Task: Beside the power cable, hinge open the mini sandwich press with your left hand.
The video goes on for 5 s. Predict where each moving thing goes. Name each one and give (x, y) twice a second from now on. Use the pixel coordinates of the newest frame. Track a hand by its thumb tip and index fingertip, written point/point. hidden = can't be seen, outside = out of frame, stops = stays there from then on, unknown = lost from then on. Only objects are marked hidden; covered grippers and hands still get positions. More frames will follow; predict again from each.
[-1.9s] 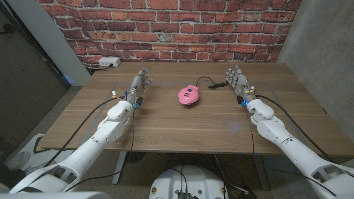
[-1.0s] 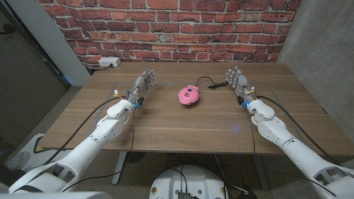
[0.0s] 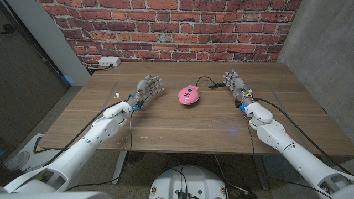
left robot hand: (152, 74)/(159, 76) (153, 75)/(161, 78) (154, 76)/(162, 81) (157, 78)/(165, 84) (159, 79)/(167, 87) (162, 81)/(170, 90) (164, 82)/(172, 94) (166, 84)/(173, 97) (167, 84)/(175, 99) (170, 85)/(176, 100) (174, 86)/(178, 101)

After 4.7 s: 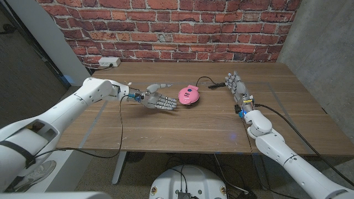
left robot hand: (172, 85)/(176, 101) (175, 87)/(179, 102) (178, 89)/(181, 103) (180, 90)/(182, 105) (182, 92)/(183, 106) (184, 94)/(185, 107) (184, 97)/(185, 106) (184, 99)/(185, 106) (185, 101)/(186, 107) (186, 101)/(187, 105) (187, 98)/(188, 102)
right robot hand: (235, 71)/(229, 74) (237, 72)/(230, 74) (238, 72)/(232, 74) (240, 72)/(233, 74) (241, 72)/(234, 74) (241, 73)/(234, 75) stops

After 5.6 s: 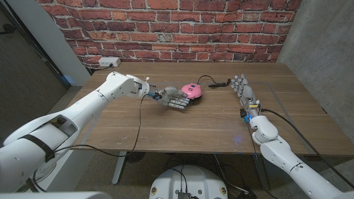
pink mini sandwich press: (191, 93) (191, 93) (192, 93) (192, 92) (192, 91) (192, 90) (193, 89) (193, 87) (194, 86) stops
left robot hand: (188, 96)/(189, 100) (188, 93)/(189, 98) (188, 91)/(190, 94) (189, 88)/(191, 90) (190, 85)/(193, 87) (191, 82)/(195, 84) (193, 78)/(198, 81) (194, 76)/(199, 78) (195, 72)/(199, 75) (196, 70)/(199, 72) (196, 71)/(199, 69)
right robot hand: (242, 74)/(236, 76) (242, 74)/(236, 76) (242, 74)/(236, 76) (243, 74)/(236, 76) (244, 75)/(237, 77) (245, 75)/(237, 77) (246, 75)/(238, 78) (247, 76)/(239, 78) (248, 76)/(241, 79) (250, 77)/(242, 79) (251, 77)/(243, 79)

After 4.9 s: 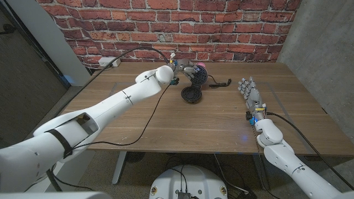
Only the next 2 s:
left robot hand: (196, 71)/(199, 69) (197, 70)/(197, 65) (198, 68)/(194, 60) (193, 63)/(190, 54) (190, 59)/(186, 51)

